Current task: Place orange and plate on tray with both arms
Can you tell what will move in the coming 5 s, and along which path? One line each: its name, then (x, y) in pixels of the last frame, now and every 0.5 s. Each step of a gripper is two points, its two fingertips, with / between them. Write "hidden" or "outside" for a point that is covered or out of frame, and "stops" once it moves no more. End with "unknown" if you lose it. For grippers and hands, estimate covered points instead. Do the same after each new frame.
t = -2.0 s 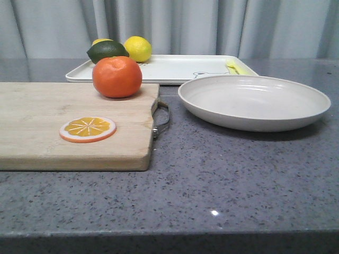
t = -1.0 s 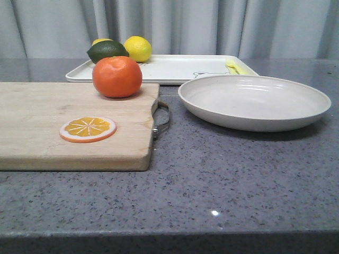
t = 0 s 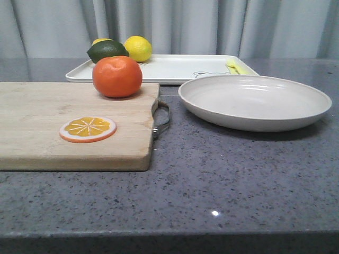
whole orange: (117, 77) (117, 77) (117, 77) (117, 77) (117, 77) (117, 77) (117, 77) (132, 72) (184, 61) (237, 49) (243, 87)
robot's left gripper: outside outside outside outside outside (108, 24)/(135, 27) (114, 58)/(140, 62) (117, 72)/(139, 76) (140, 51)/(163, 52) (239, 44)/(269, 46) (246, 85)/(275, 89)

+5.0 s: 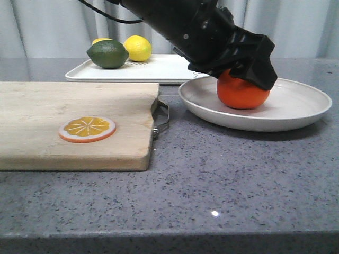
robot's left gripper: (246, 85)/(275, 89) (246, 87)/(281, 92) outside outside outside outside stops
robot's right gripper: outside outside outside outside outside outside outside (308, 59)/outside (297, 90)/(329, 95) (296, 105)/(324, 110) (302, 100)/(307, 101)

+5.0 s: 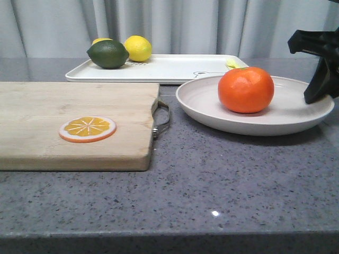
whole orange: (246, 90) (227, 23) (186, 16) (181, 32) (177, 48) (175, 54) (175, 54) (172, 58) stops
round white plate: (255, 105) (236, 36) (189, 28) (184, 41) (179, 55) (177, 60) (177, 60) (176, 65) stops
robot's right gripper: (302, 100)/(307, 101) (287, 28)/(289, 29) (231, 26)/(233, 27) (209, 50)/(211, 51) (209, 63)/(211, 64) (210, 61)/(211, 62) (210, 62)/(211, 62) (207, 60)/(214, 64) (204, 30)/(222, 38) outside outside

